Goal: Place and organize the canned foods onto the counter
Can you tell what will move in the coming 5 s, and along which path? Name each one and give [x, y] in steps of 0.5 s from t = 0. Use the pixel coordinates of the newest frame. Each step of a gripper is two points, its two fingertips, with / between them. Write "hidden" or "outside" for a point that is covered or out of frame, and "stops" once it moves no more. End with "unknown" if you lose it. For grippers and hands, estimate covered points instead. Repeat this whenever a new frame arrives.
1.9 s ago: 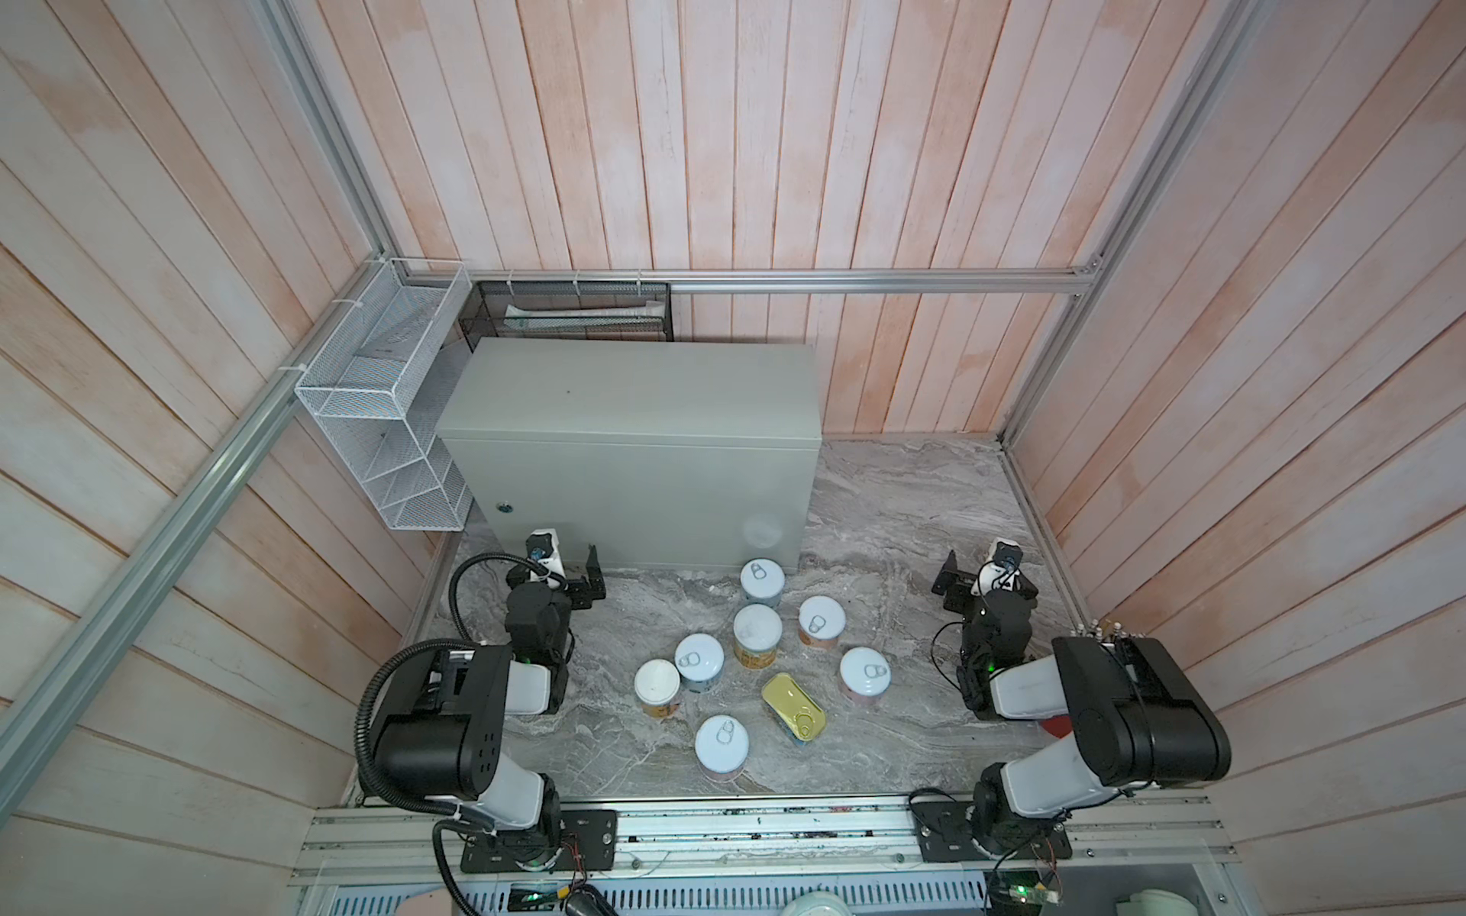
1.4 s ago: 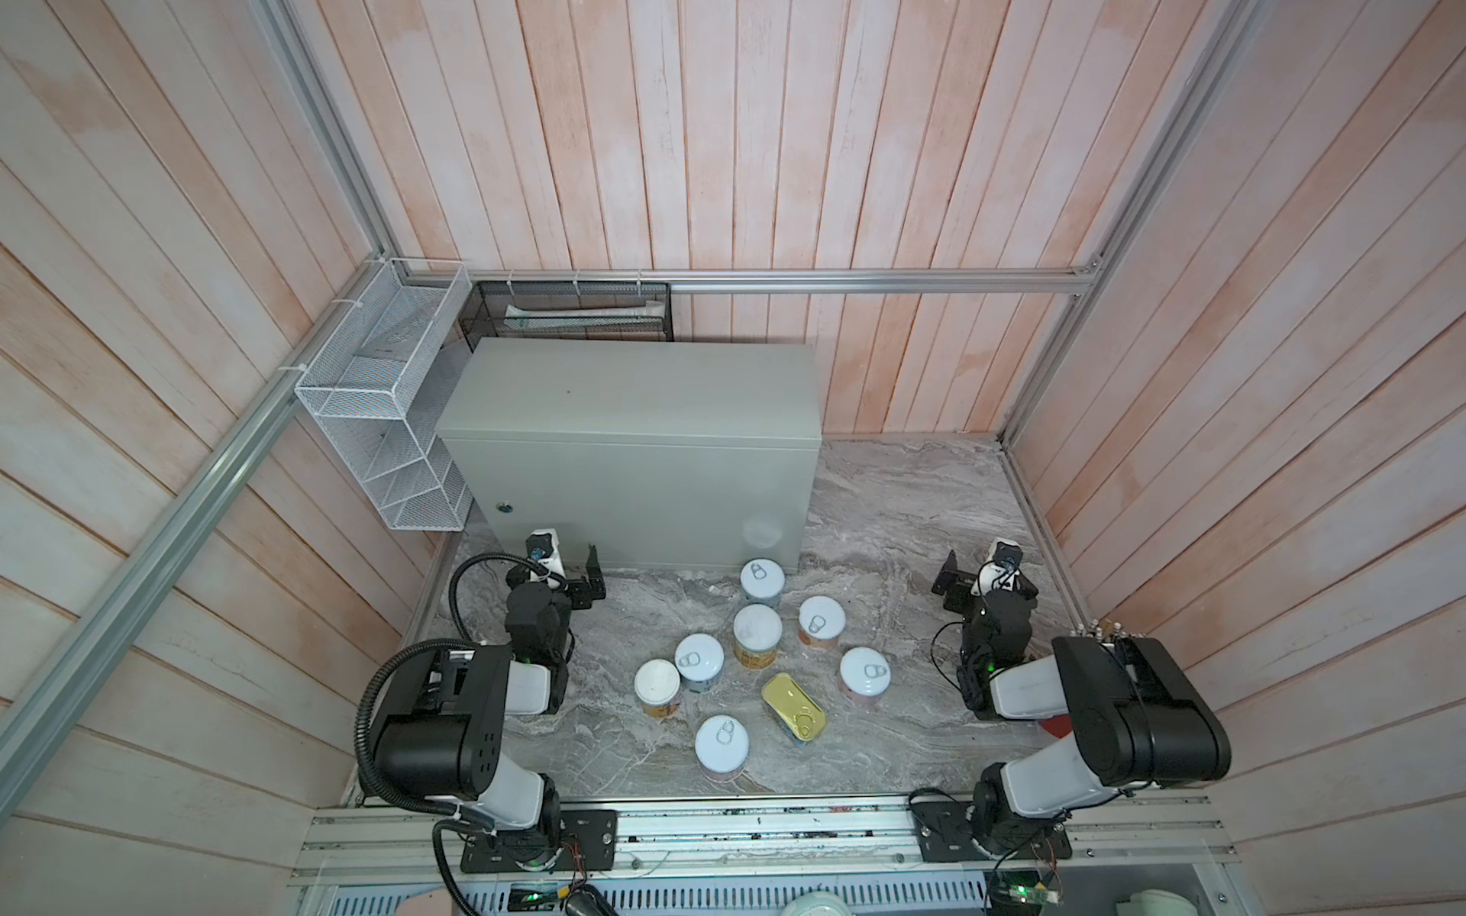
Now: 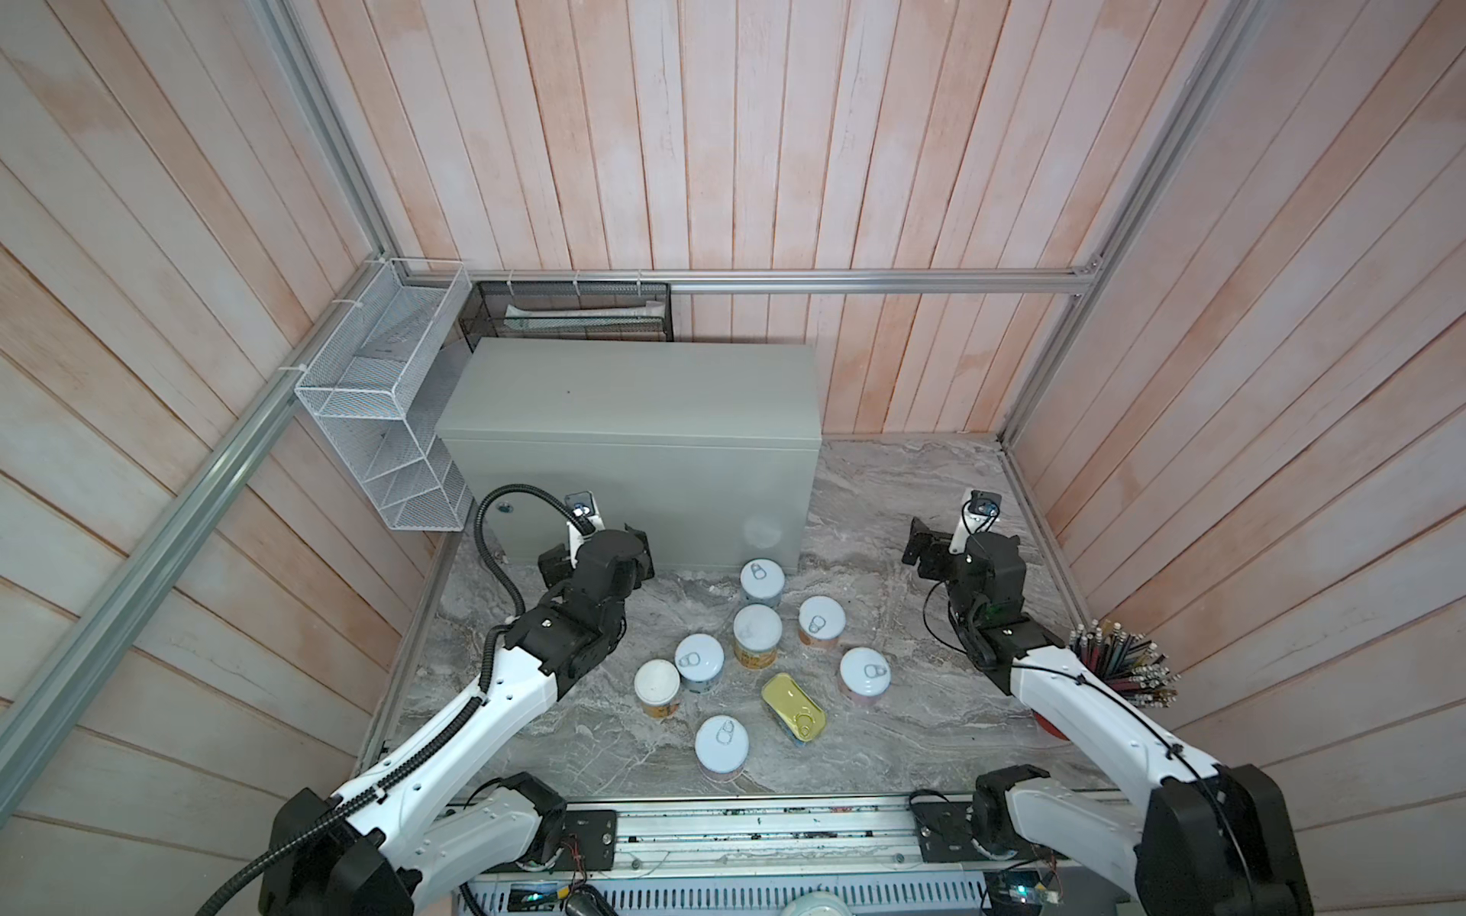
pink can: [722, 747] [722, 747] [722, 747] [722, 747] [722, 747] hidden hidden hidden hidden hidden [742, 669]
robot's left gripper: [564, 546]/[628, 532] [634, 597]/[701, 602] [673, 668]/[738, 686] [687, 691]/[750, 710] [694, 708]/[756, 724] [693, 720]/[755, 739] [694, 726]/[752, 744] [697, 728]/[748, 744] [698, 730]/[741, 742] [703, 685]/[747, 697] [730, 639]/[772, 655]
robot's right gripper: [919, 518]/[977, 526] [888, 553]/[941, 556] [863, 586]/[914, 582] [870, 587]/[920, 584] [864, 589]/[913, 586] [861, 599]/[909, 596] [860, 602]/[907, 600] [860, 602]/[906, 601] [860, 606]/[906, 606] [832, 626]/[874, 613] [788, 657]/[822, 620]

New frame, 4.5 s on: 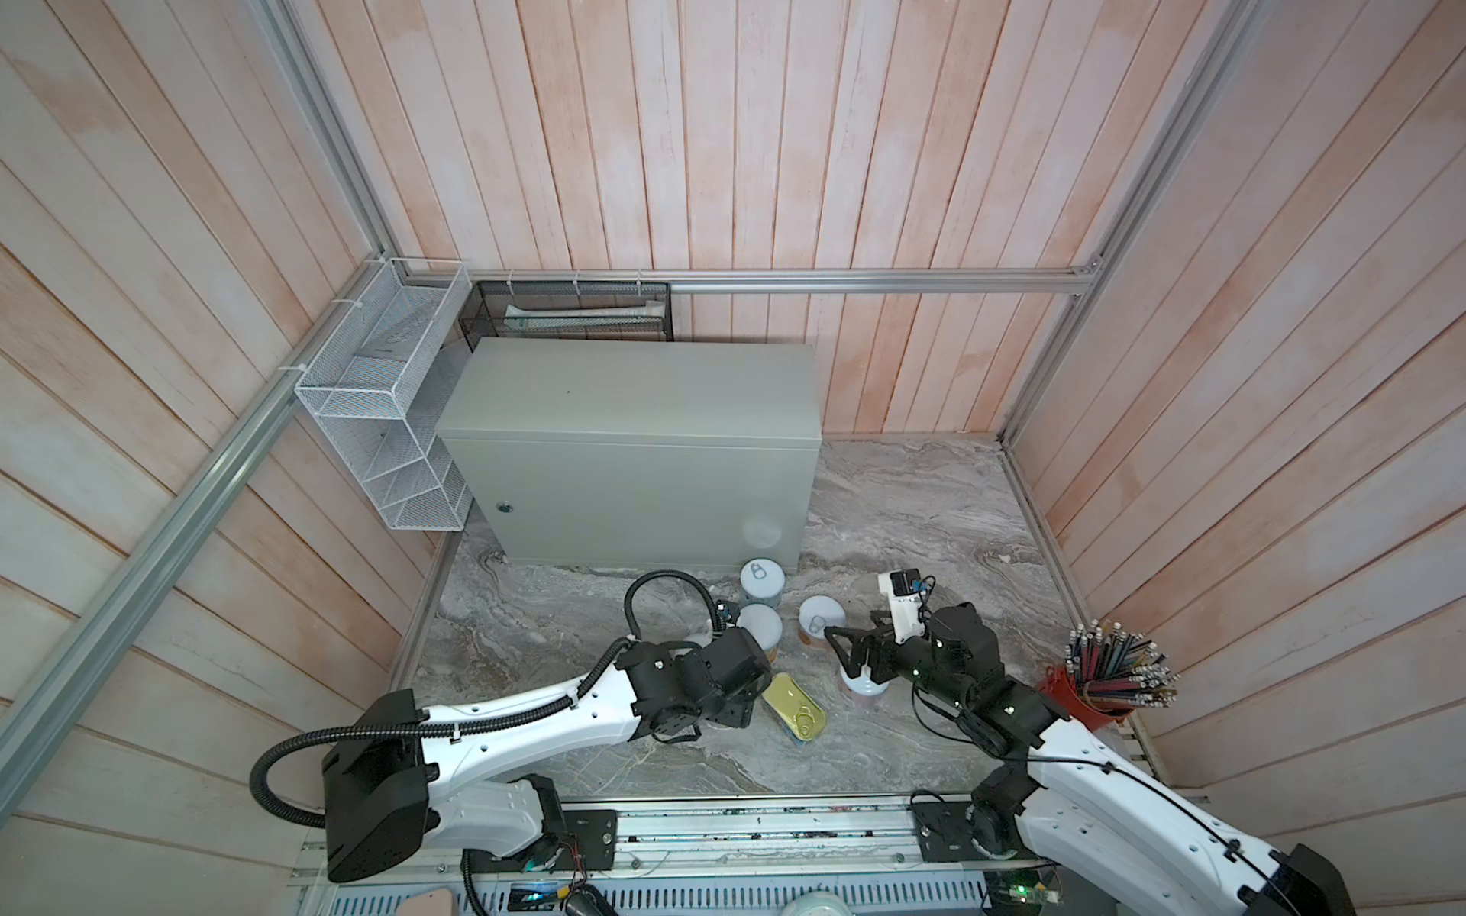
pink can: hidden [743, 668] [754, 653] [759, 652] [767, 648] [771, 644] [776, 640] [783, 634] [787, 628] [789, 621] [794, 598]
robot's left gripper: [705, 681]/[748, 693] [732, 636]/[774, 652] [741, 629]/[782, 647] [747, 632]/[788, 648] [762, 631]/[802, 647] [765, 631]/[805, 646] [765, 627]/[806, 642] [765, 626]/[809, 640] [754, 623]/[806, 637] [728, 615]/[785, 628] [680, 610]/[739, 617]
robot's right gripper: [828, 629]/[869, 613] [787, 659]/[820, 621] [768, 674]/[800, 624] [761, 669]/[793, 617] [754, 665]/[785, 614] [752, 660]/[786, 610] [758, 657]/[788, 611] [761, 655]/[786, 617] [766, 647]/[794, 613] [771, 644]/[801, 612] [777, 617]/[810, 587]

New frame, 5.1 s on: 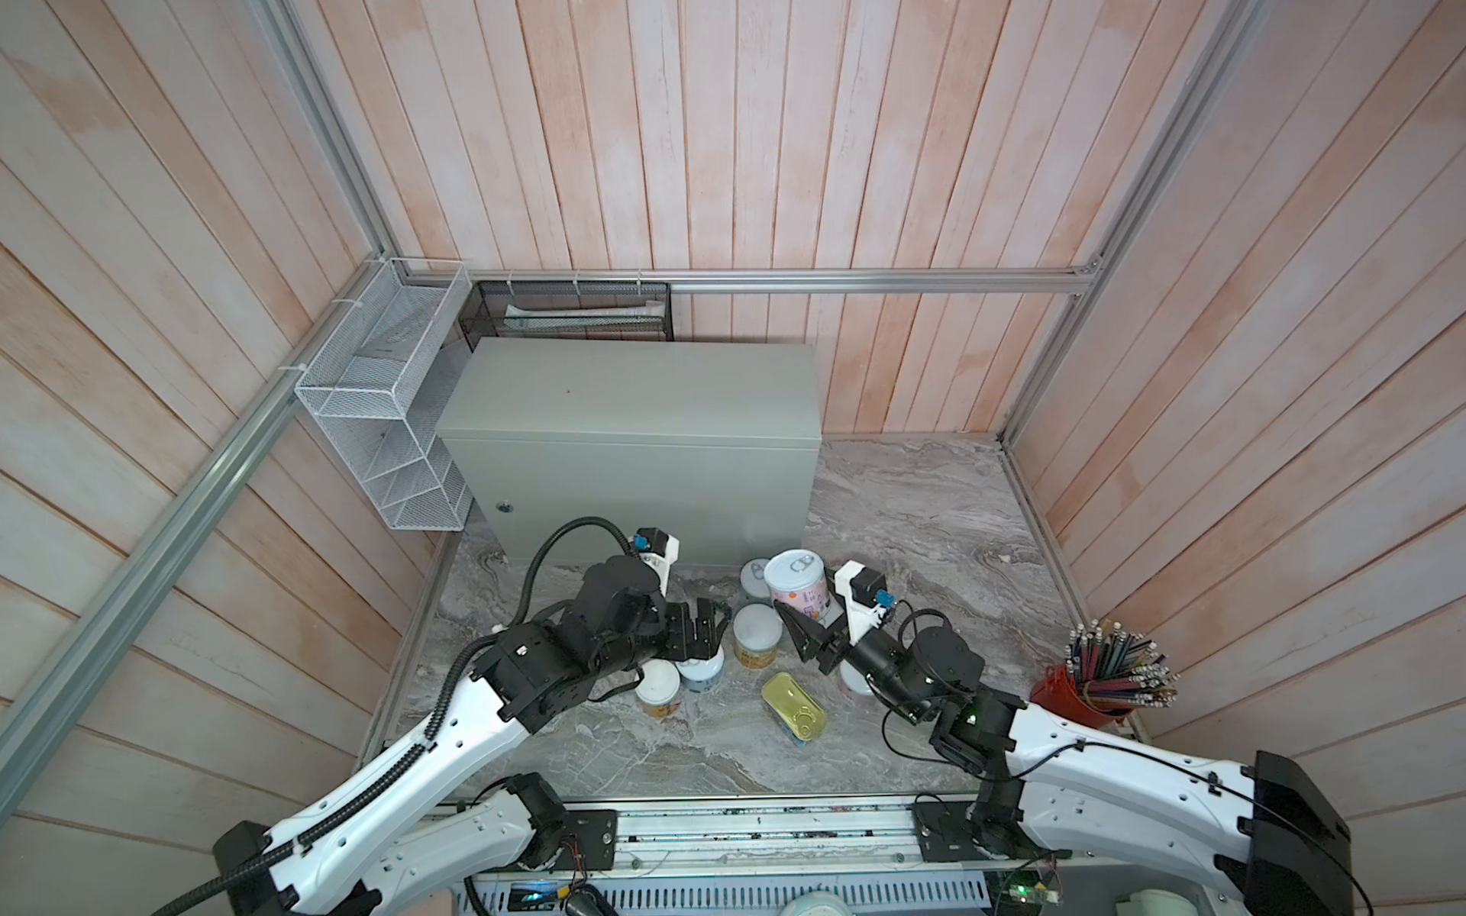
pink can: [797, 584] [820, 424] [811, 353] [797, 348] [789, 349] stops
robot's left gripper: [671, 610]/[729, 614] [658, 593]/[717, 596] [653, 597]/[713, 603] [652, 598]/[711, 604] [654, 599]/[714, 605] [656, 597]/[716, 604] [671, 607]/[727, 624] [700, 593]/[751, 623] [739, 618]/[788, 649] [796, 621]/[846, 653] [784, 624]/[840, 647]
robot's right gripper: [777, 602]/[811, 571] [793, 440]/[836, 418] [789, 358]/[829, 343] [776, 352]/[813, 337] [766, 351]/[814, 328] [803, 345]/[858, 318] [879, 460]/[938, 452] [879, 606]/[929, 609] [877, 631]/[921, 640] [891, 626]/[932, 638] [891, 628]/[932, 639]

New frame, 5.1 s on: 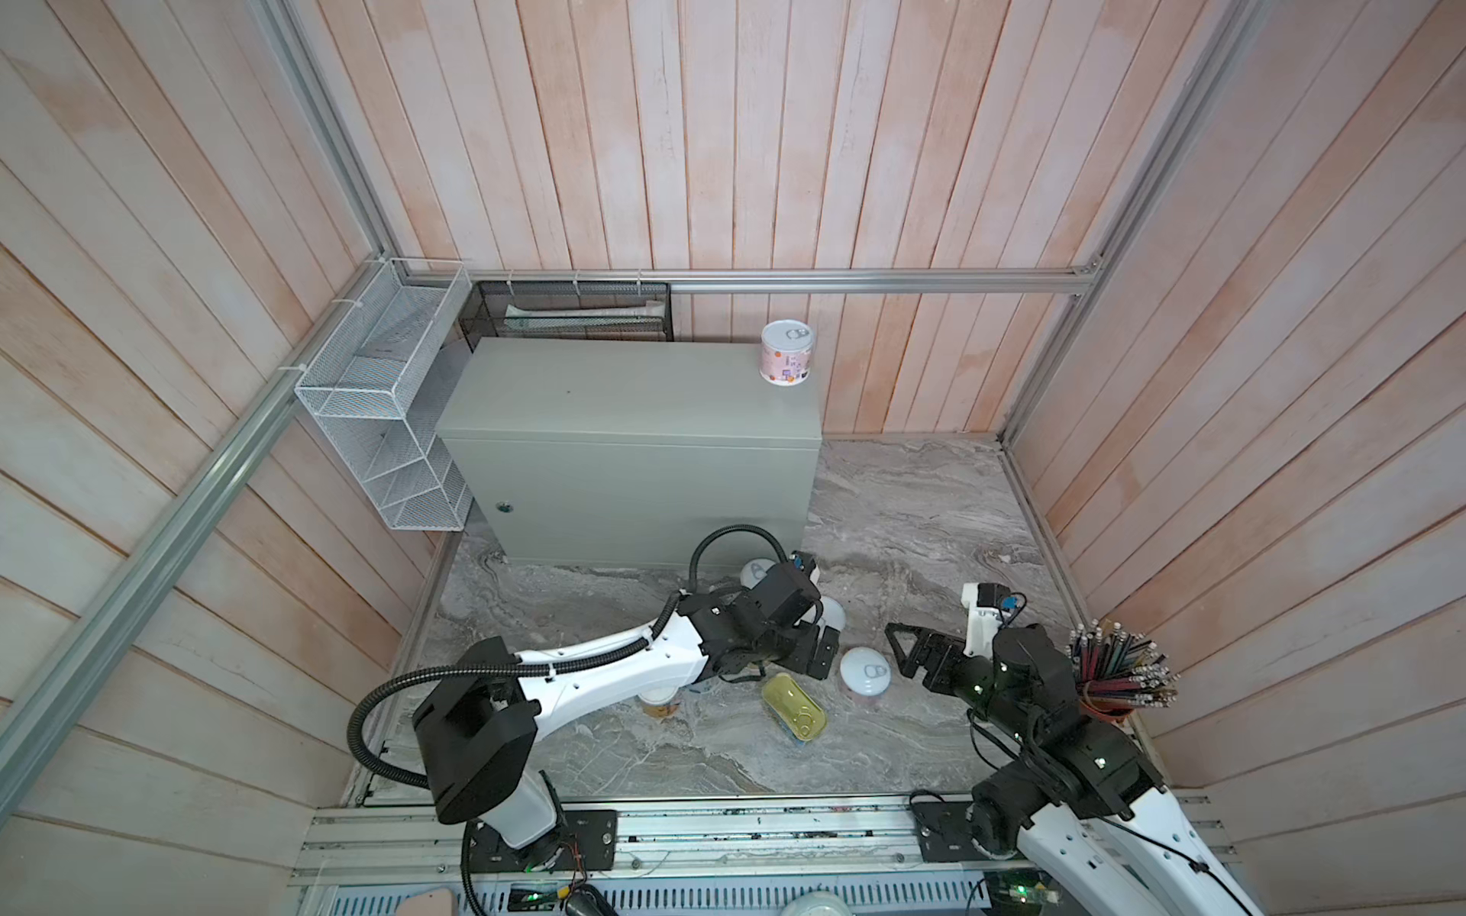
rectangular blue tin with gold lid: [793, 710] [793, 710] [793, 710] [793, 710] [793, 710] [793, 710] [791, 708] [789, 704] [786, 694] [772, 681] [763, 674]
robot's left gripper: [779, 628]/[836, 650] [760, 675]/[817, 689] [733, 645]/[787, 646] [719, 624]/[772, 625] [710, 624]/[763, 626] [708, 622]/[761, 624] [703, 626]/[757, 629] [698, 629]/[752, 633] [693, 633]/[747, 637] [689, 628]/[743, 632] [682, 620]/[736, 624]
robot's right gripper: [889, 627]/[931, 637] [867, 633]/[906, 634] [814, 704]/[848, 692] [787, 743]/[823, 727] [801, 741]/[831, 731] [798, 739]/[830, 727] [793, 731]/[825, 716] [785, 731]/[814, 715] [784, 724]/[810, 710] [784, 708]/[803, 699] [755, 706]/[791, 688]

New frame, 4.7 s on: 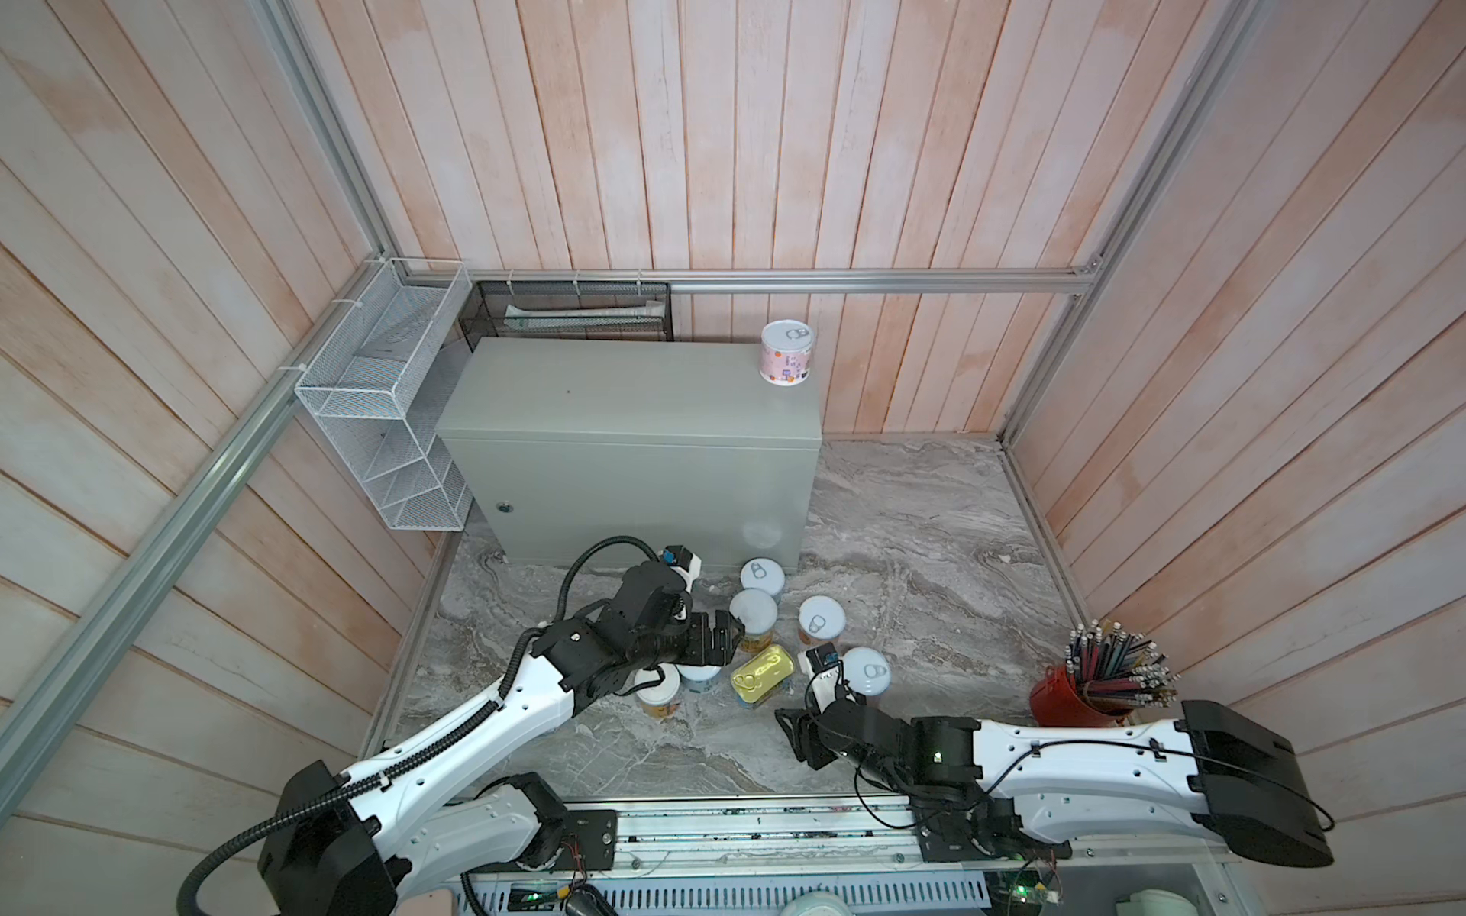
rectangular blue tin with gold lid: [763, 676] [763, 674] [755, 667] [751, 660] [751, 653] [752, 649] [754, 646] [756, 643] [757, 643] stops
robot's left gripper: [689, 628]/[743, 632] [678, 617]/[732, 620] [666, 619]/[722, 623] [656, 624]/[712, 627] stops
robot's right gripper: [776, 711]/[805, 696] [749, 703]/[789, 687] [742, 686]/[781, 674] [720, 681]/[763, 665] [709, 677]/[751, 659] [720, 679]/[751, 666] [746, 684]/[778, 675] [752, 679]/[787, 667] [754, 674]/[781, 663] [755, 672]/[782, 661] [759, 663]/[787, 654]

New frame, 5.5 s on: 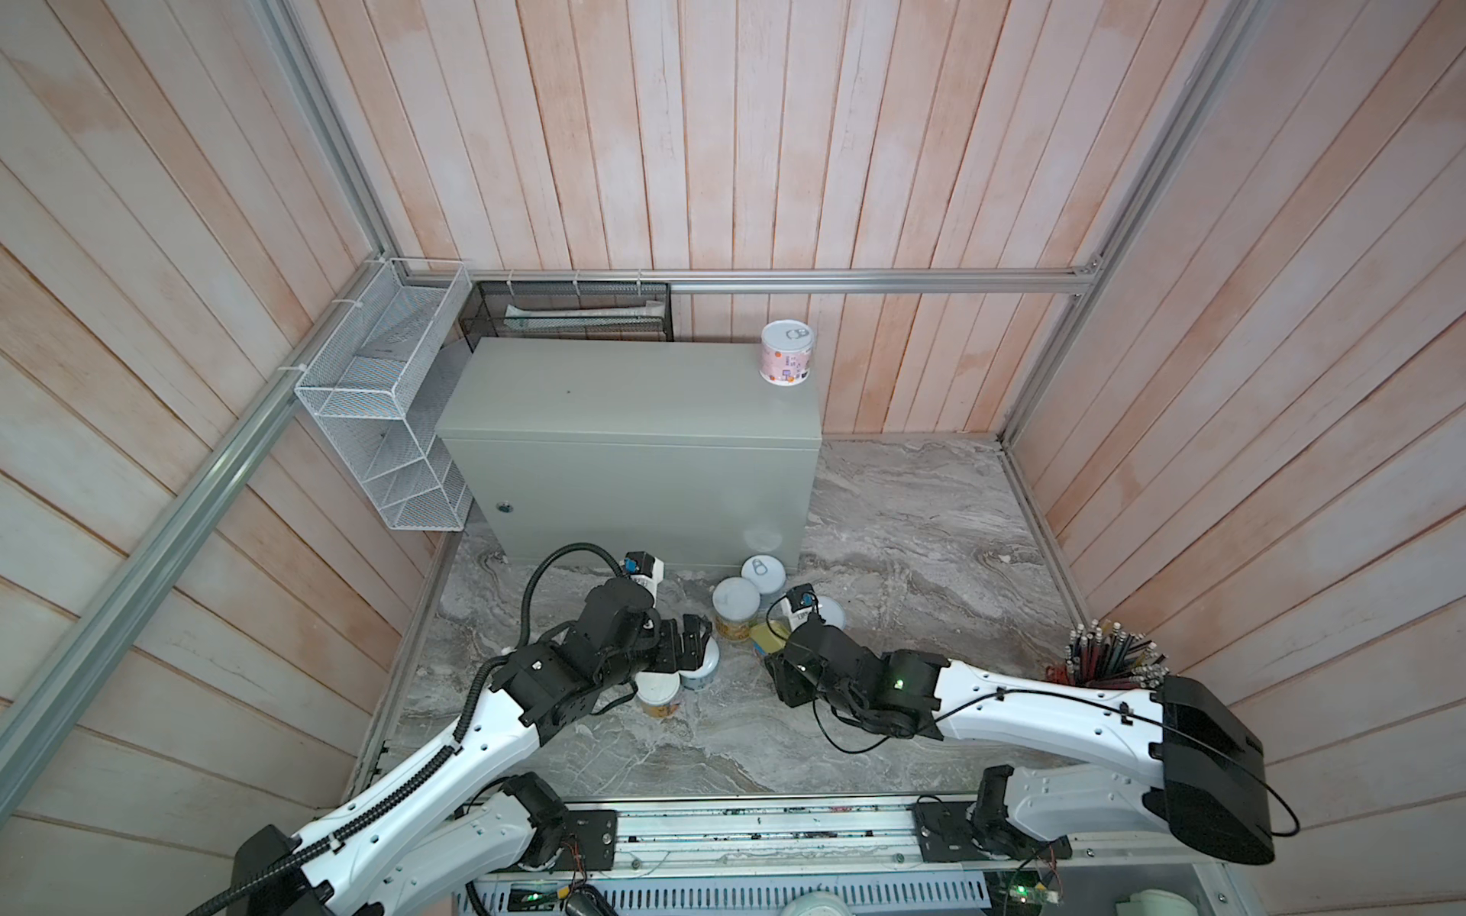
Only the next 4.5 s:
rectangular blue tin with gold lid: [777, 639] [793, 624] [814, 556] [814, 474] [804, 415] [788, 393] [775, 377] stops
robot's right gripper: [766, 658]/[795, 649] [783, 644]/[812, 636] [799, 570]/[829, 563] [806, 486]/[841, 477] [777, 418]/[815, 406] [754, 372]/[791, 359] [760, 383]/[793, 372] [765, 387]/[799, 376] [768, 367]/[816, 351] [833, 457]/[885, 445]

